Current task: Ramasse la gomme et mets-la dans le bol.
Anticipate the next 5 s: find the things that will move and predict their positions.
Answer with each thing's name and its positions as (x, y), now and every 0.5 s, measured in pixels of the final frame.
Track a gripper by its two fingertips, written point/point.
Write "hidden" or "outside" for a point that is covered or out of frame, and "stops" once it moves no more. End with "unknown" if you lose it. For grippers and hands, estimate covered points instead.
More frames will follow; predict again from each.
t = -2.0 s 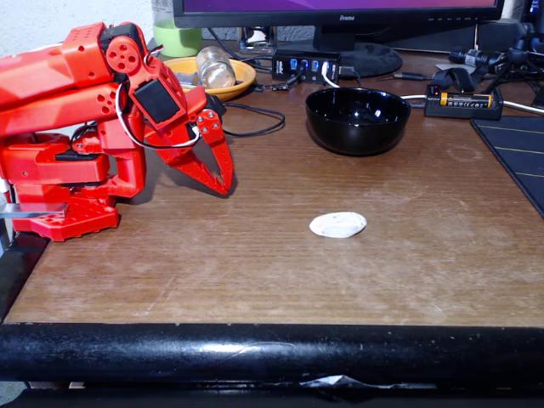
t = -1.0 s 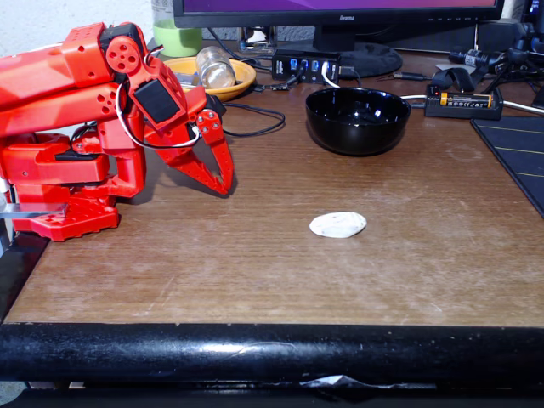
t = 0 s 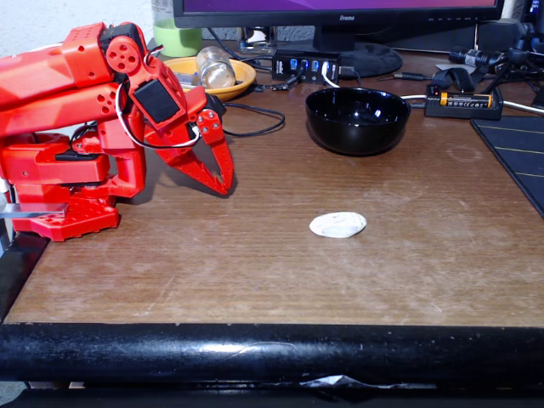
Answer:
red robot gripper: (224, 193)/(229, 189) (234, 186)/(238, 182) (270, 174)/(274, 169) (277, 159)/(281, 153) (286, 171)/(291, 160) (304, 184)/(317, 153) (309, 204)/(327, 165) (310, 222)/(328, 184) (312, 235)/(329, 197) (314, 246)/(331, 207) (320, 246)/(336, 208)

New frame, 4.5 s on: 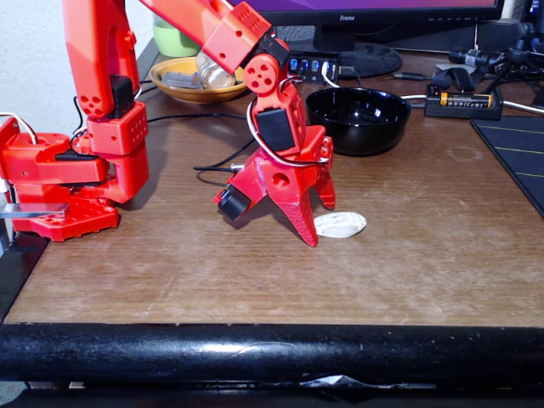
white oval eraser: (338, 224) (338, 224) (338, 224) (338, 224) (338, 224) (338, 224) (339, 225) (338, 231) (341, 197) (327, 124) (279, 75)
red robot gripper: (314, 246)/(331, 207) (320, 246)/(336, 208) (326, 247)/(342, 209) (332, 247)/(348, 209) (331, 247)/(347, 210) (330, 247)/(347, 210) (332, 248)/(347, 214) (333, 249)/(345, 221) (336, 214)/(351, 188) (323, 141)/(341, 113) (275, 91)/(290, 65)

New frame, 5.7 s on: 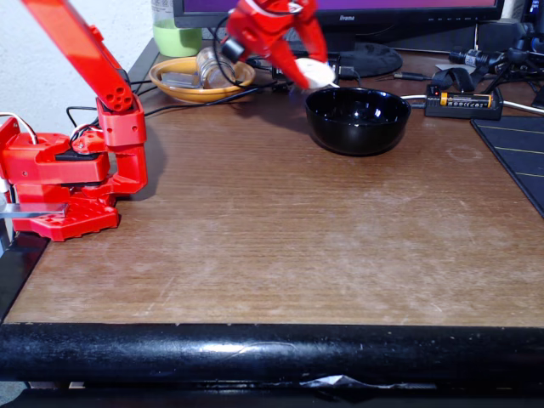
white oval eraser: (312, 73) (302, 53) (336, 45) (356, 68) (364, 85) (369, 98) hidden hidden hidden hidden hidden
red robot gripper: (306, 87)/(321, 63) (296, 65)/(311, 43) (329, 57)/(345, 35) (350, 80)/(366, 58) (358, 97)/(374, 76) (363, 109)/(377, 91) (363, 107)/(368, 102) (349, 99)/(354, 94) (322, 99)/(326, 94) (280, 115)/(282, 109) (254, 141)/(256, 135)

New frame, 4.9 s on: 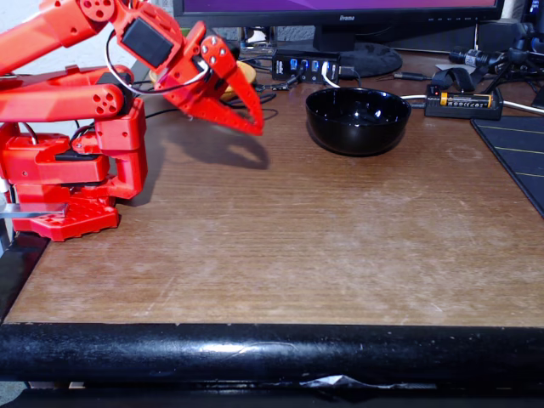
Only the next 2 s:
red robot gripper: (259, 134)/(261, 128) (234, 169)/(238, 164) (225, 196)/(229, 192) stops

